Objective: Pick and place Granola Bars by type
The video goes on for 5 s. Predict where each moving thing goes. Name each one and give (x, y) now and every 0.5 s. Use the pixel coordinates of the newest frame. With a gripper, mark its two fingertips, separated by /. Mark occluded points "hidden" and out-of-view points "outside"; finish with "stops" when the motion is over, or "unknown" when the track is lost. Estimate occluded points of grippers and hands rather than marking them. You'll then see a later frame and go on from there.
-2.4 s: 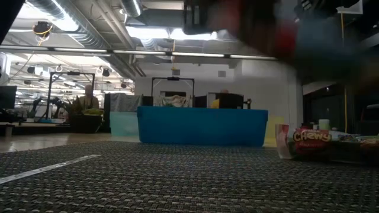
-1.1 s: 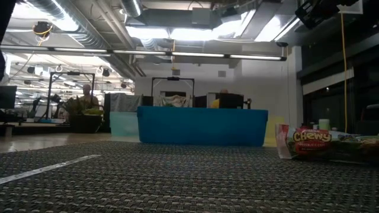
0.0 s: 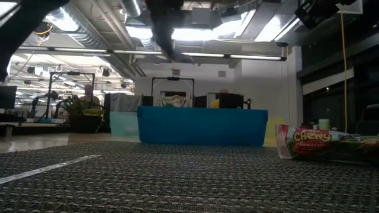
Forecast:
granola bar in red and blue wrapper: (176, 57) (177, 88) (177, 107) hidden hidden hidden hidden hidden hidden hidden hidden
robot's left gripper: (169, 53)/(169, 53) (172, 92)/(172, 91) (166, 108)/(167, 108) (165, 116)/(166, 116) (157, 117)/(159, 116) (162, 100)/(164, 98) (194, 50)/(194, 44) outside outside (288, 9)/outside (307, 93)/(323, 81)

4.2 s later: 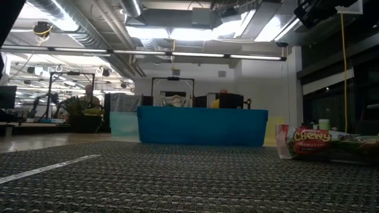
Chewy chocolate chip granola bar: (329, 146) (329, 146) (329, 146) (329, 146) hidden hidden hidden (182, 22) (178, 66) hidden hidden
robot's left gripper: outside (292, 49)/(299, 35) (319, 107)/(341, 99) (320, 156)/(345, 162) (319, 153)/(325, 154) outside outside (180, 21)/(181, 20) (172, 61)/(173, 61) (158, 104)/(158, 104) (161, 110)/(164, 111)

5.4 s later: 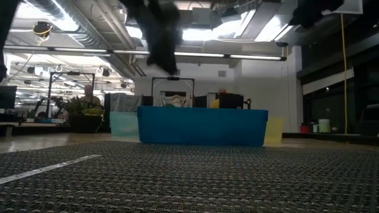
robot's left gripper: (171, 78)/(174, 75) outside (95, 6)/(95, 6) (95, 12)/(95, 12) (94, 45)/(94, 45) (93, 51)/(93, 51) (92, 56)/(92, 56) stops
robot's right gripper: (295, 17)/(291, 22) (260, 22)/(260, 23) (264, 43)/(264, 44) (272, 51)/(272, 51) (273, 47)/(273, 47) (273, 43)/(273, 43) (279, 31)/(278, 31) (299, 6)/(299, 7) (307, 25)/(307, 25) (310, 43)/(309, 43) (306, 47)/(303, 49)

